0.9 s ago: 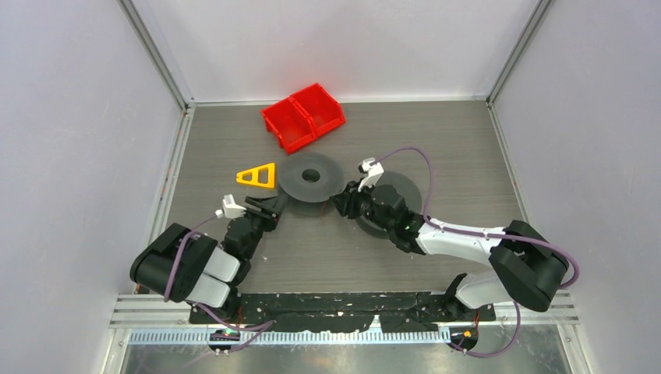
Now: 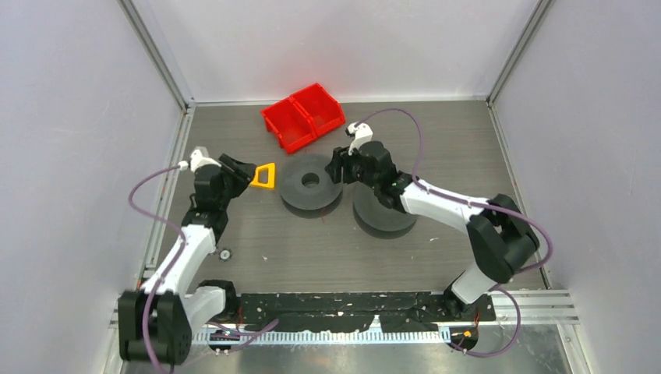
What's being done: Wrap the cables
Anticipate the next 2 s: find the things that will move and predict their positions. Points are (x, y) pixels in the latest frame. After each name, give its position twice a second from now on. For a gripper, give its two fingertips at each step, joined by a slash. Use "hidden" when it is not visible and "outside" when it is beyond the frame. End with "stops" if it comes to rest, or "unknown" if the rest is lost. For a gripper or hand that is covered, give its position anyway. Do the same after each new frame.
dark gray cable spool: (310, 184) (318, 181) (329, 177) stops
robot's left gripper: (245, 175)/(254, 166) (283, 186)/(286, 182) (301, 173)/(305, 170) (273, 149)/(283, 146) (247, 177)/(275, 184)
robot's right gripper: (328, 168)/(343, 163) (338, 171)/(353, 167) (342, 168)/(357, 162) (350, 164)/(376, 153) (380, 168)/(407, 161)

